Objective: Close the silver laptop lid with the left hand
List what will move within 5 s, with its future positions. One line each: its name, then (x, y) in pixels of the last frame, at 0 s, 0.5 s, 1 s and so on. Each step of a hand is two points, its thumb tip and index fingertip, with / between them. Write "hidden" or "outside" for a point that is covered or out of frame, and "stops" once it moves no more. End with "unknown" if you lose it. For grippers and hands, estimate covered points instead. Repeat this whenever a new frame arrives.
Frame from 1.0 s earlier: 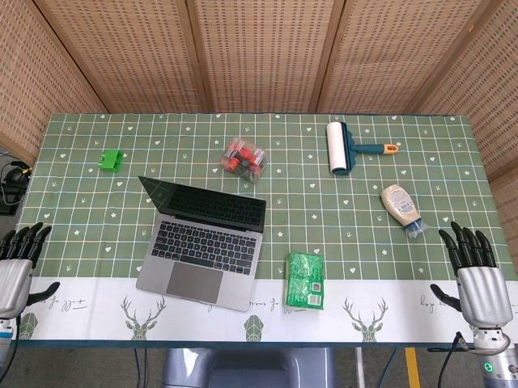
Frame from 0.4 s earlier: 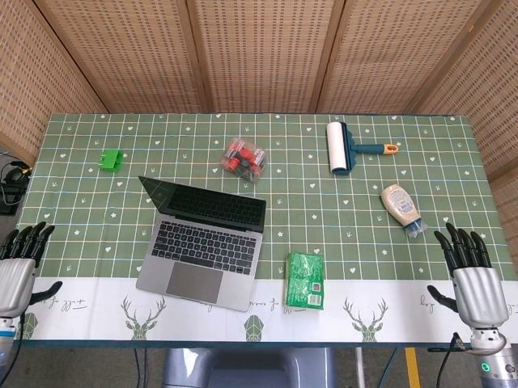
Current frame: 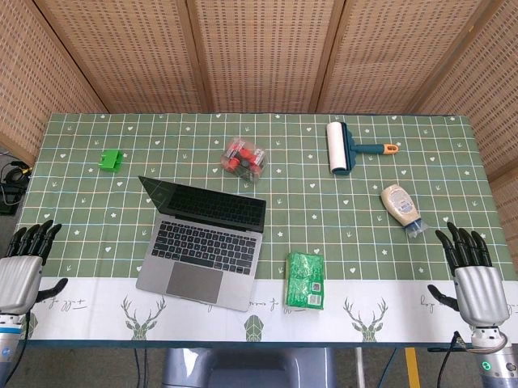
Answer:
silver laptop: (202, 243) (202, 243) (202, 243) (202, 243) (202, 243) (201, 246) (200, 251) (198, 260) stops
left hand: (66, 280)/(61, 225) (89, 230)/(109, 185) (149, 191)/(170, 157) (180, 188)/(202, 167) (185, 196)/(209, 181) (184, 208)/(206, 192) (181, 220)/(202, 201) (176, 238)/(197, 222) (168, 260)/(191, 244) (166, 285)/(190, 271) (173, 296)/(194, 284)
right hand: (429, 285)/(436, 231) (432, 282)/(443, 227) (437, 280)/(451, 223) (443, 277)/(458, 221) (443, 277)/(458, 221) (443, 279)/(458, 223) (439, 280)/(453, 225) (439, 281)/(453, 225) (436, 282)/(448, 228) stops

